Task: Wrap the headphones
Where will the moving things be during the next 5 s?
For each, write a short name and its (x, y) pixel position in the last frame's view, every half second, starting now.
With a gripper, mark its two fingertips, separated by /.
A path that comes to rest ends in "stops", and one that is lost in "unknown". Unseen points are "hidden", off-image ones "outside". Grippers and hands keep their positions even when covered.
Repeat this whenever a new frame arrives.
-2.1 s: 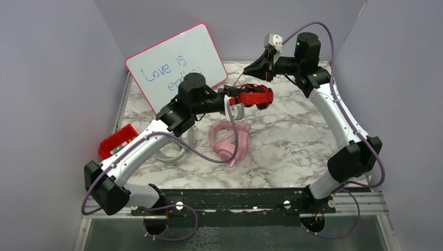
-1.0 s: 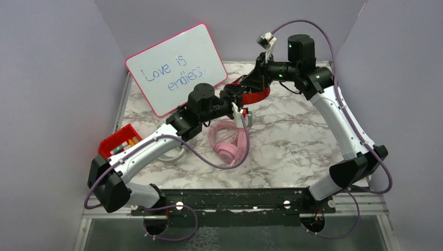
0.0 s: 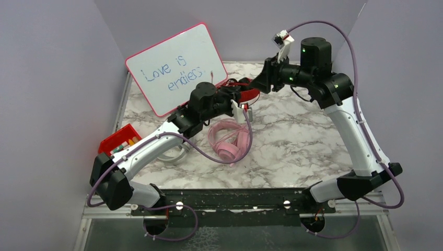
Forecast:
red headphones with cable: (240, 91) (241, 83) (235, 67) (235, 53) (236, 46) (237, 46) (237, 42) (245, 37) (251, 42) (252, 48) (249, 48)
robot's left gripper: (242, 90)/(243, 97) (237, 80)/(239, 87) (227, 60)/(232, 66) (226, 44)/(232, 50) (226, 36)/(233, 42) (228, 36)/(234, 43) (226, 34)/(232, 41) (225, 24)/(230, 27) (236, 36)/(235, 34) (239, 39)/(234, 36) (237, 41)/(232, 38)
robot's right gripper: (250, 84)/(257, 79) (268, 72)/(285, 69) (271, 83)/(282, 82) (259, 101)/(265, 92) (259, 94)/(264, 82) (259, 89)/(261, 80) (254, 85)/(254, 85) (234, 93)/(234, 92) (246, 78)/(246, 78) (254, 71)/(254, 71) (261, 69)/(262, 68)

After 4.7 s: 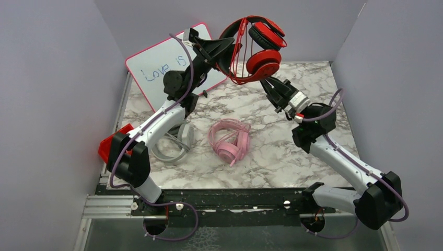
red headphones with cable: (252, 49) (246, 46) (241, 43) (239, 39) (242, 41) (251, 50) (255, 60) (258, 71) (260, 76) (255, 73) (250, 69)
robot's left gripper: (239, 41)/(234, 38) (235, 40)/(230, 36) (228, 45)/(222, 40) (228, 44)/(222, 39) (230, 41)/(225, 37) (238, 51)/(234, 47) (244, 74)/(241, 68) (252, 85)/(250, 79) (250, 81)/(248, 75) (240, 71)/(238, 66) (237, 72)/(235, 68)
robot's right gripper: (256, 70)/(257, 70) (260, 68)/(261, 68) (254, 61)/(254, 60) (257, 55)/(257, 54) (249, 70)/(249, 70) (247, 72)/(248, 72) (257, 85)/(257, 85) (258, 92)/(258, 91) (257, 96)/(260, 94) (258, 100)/(277, 87) (261, 97)/(272, 73)

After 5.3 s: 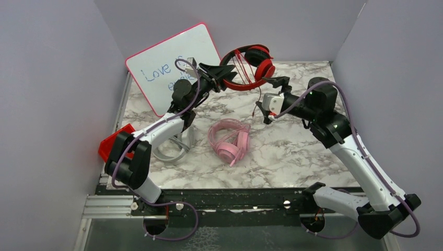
red headphones with cable: (247, 67) (247, 68) (247, 69) (246, 69) (244, 68) (242, 67) (240, 69) (239, 68) (240, 65) (243, 65) (249, 78)
robot's left gripper: (236, 70)/(234, 66) (236, 72)/(235, 67) (236, 73)/(235, 68) (235, 71)/(234, 66) (233, 70)/(233, 65) (229, 70)/(228, 61) (212, 78)/(214, 67) (228, 92)/(237, 100) (256, 106)/(262, 117) (260, 104)/(261, 106) (251, 93)/(251, 93)
robot's right gripper: (256, 102)/(261, 79) (251, 96)/(256, 74) (248, 93)/(253, 73) (243, 90)/(247, 73) (241, 87)/(244, 78) (242, 85)/(245, 76) (242, 78)/(247, 70) (240, 78)/(246, 70) (241, 75)/(247, 68) (244, 74)/(250, 66) (253, 83)/(259, 77)

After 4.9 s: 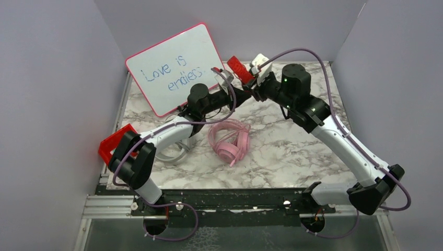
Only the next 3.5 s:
red headphones with cable: (246, 75) (262, 89) (268, 99) (273, 105) (278, 107) stops
robot's left gripper: (252, 95)/(252, 95) (252, 83)/(252, 83) (257, 96)/(257, 96) (267, 101)/(267, 101) (273, 103)/(273, 103) (279, 102)/(279, 102) (271, 96)/(273, 96) (248, 62)/(253, 64)
robot's right gripper: (246, 84)/(252, 77) (263, 86)/(268, 84) (275, 92)/(276, 95) (285, 98)/(285, 101) (289, 102)/(290, 107) (300, 99)/(307, 105) (295, 93)/(309, 101) (275, 91)/(290, 93)

